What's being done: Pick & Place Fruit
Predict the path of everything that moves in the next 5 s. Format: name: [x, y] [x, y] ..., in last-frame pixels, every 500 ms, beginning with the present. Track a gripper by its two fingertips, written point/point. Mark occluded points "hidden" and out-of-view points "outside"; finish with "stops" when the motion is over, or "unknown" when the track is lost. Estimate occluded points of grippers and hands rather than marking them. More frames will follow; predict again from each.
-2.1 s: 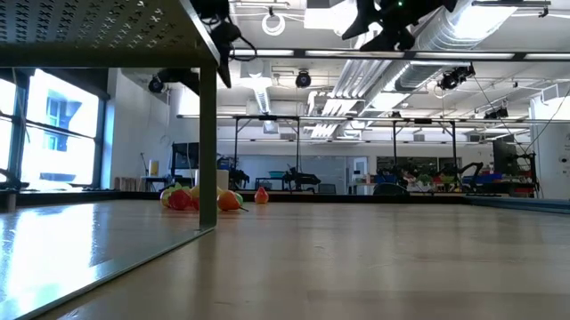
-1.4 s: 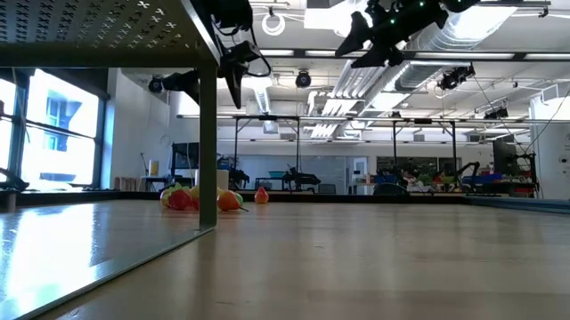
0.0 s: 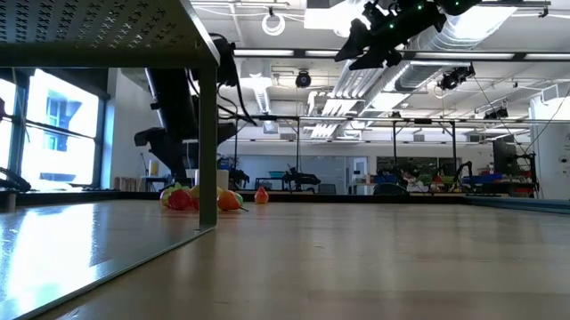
yellow pear: [206, 196] [209, 196] [213, 196] [216, 195] [221, 195] [226, 194] [221, 194] [208, 194] [196, 194] [190, 193] [190, 193]
robot's left gripper: [190, 175]/[214, 175] [201, 199]/[224, 201] [213, 195]/[237, 194] [217, 195]/[242, 193] [223, 166]/[247, 163] [219, 181]/[243, 174] [206, 188]/[233, 181] [215, 178]/[242, 170] [188, 163]/[219, 161] [185, 174]/[215, 175] [182, 181]/[212, 183]

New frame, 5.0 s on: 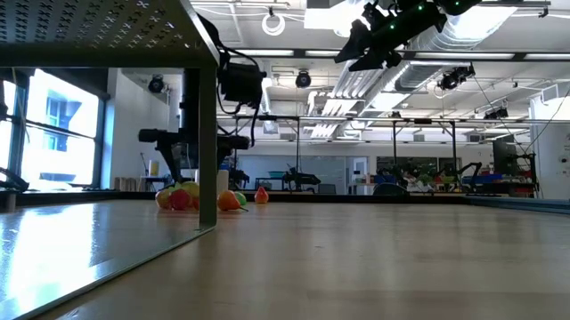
yellow pear: [190, 193] [187, 193] [196, 194] [202, 195] [205, 195] [205, 195] [205, 191] [207, 178] [212, 150] hidden hidden
robot's left gripper: [182, 181]/[212, 183] [186, 191]/[217, 193] [185, 190]/[215, 191] [189, 191]/[221, 191] [190, 192]/[221, 192] [190, 197]/[222, 198] [197, 202]/[221, 202] [198, 196]/[222, 196] [210, 143]/[231, 137] [199, 54]/[213, 38] [163, 1]/outside

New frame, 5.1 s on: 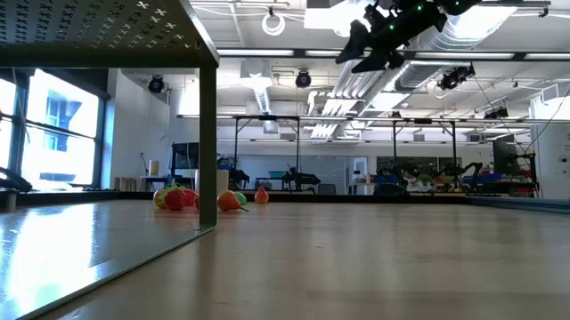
robot's left gripper: outside outside outside outside outside outside outside [203, 10]/outside [219, 44]/[232, 32] [199, 72]/[211, 62] [193, 103]/[200, 99]

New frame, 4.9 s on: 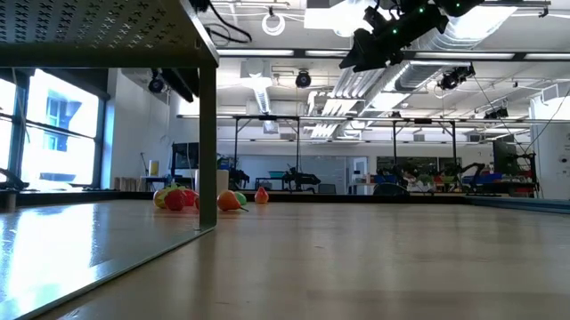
robot's left gripper: [193, 95]/[201, 89] [193, 130]/[198, 129] [187, 155]/[190, 155] [191, 169]/[195, 169] [190, 169]/[195, 169] [182, 169]/[192, 170] [180, 177]/[195, 175] [173, 189]/[199, 183] [173, 189]/[194, 184] [167, 189]/[204, 184] [183, 188]/[222, 180]

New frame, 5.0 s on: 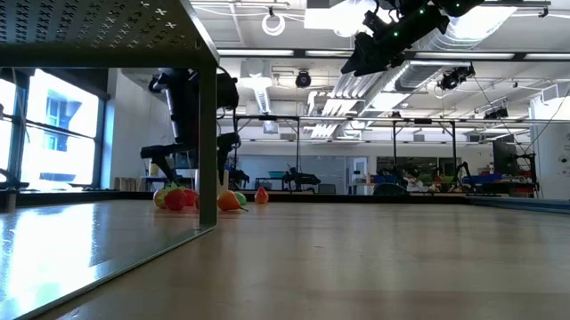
robot's left gripper: [183, 188]/[222, 180] [175, 187]/[216, 182] [171, 186]/[212, 183] [171, 193]/[213, 191] [174, 197]/[215, 195] [173, 198]/[215, 196] [167, 207]/[210, 207] [170, 208]/[205, 208] [173, 208]/[201, 208] [172, 208]/[199, 209] [184, 195]/[211, 195]

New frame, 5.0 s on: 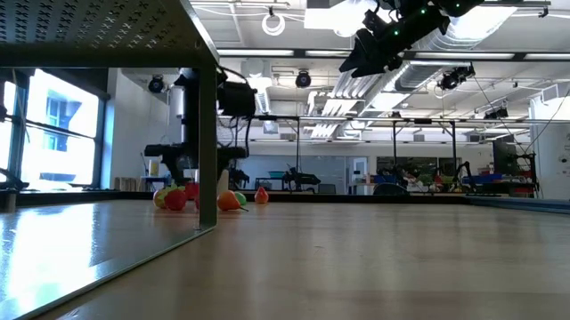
red apple: [193, 189] [196, 147] hidden hidden hidden hidden hidden hidden hidden hidden hidden
robot's left gripper: [184, 195]/[211, 195] [190, 157]/[217, 158] [210, 87]/[234, 80] [184, 37]/[201, 21] outside outside outside outside outside outside [208, 40]/[217, 25]
robot's right gripper: [341, 70]/[353, 76] [341, 70]/[353, 76] [341, 70]/[353, 76] [342, 70]/[354, 77] [344, 72]/[360, 80] [345, 73]/[361, 81] [346, 76]/[363, 85] [346, 76]/[363, 85] [346, 76]/[363, 86] [353, 87]/[368, 94] [354, 89]/[370, 96]

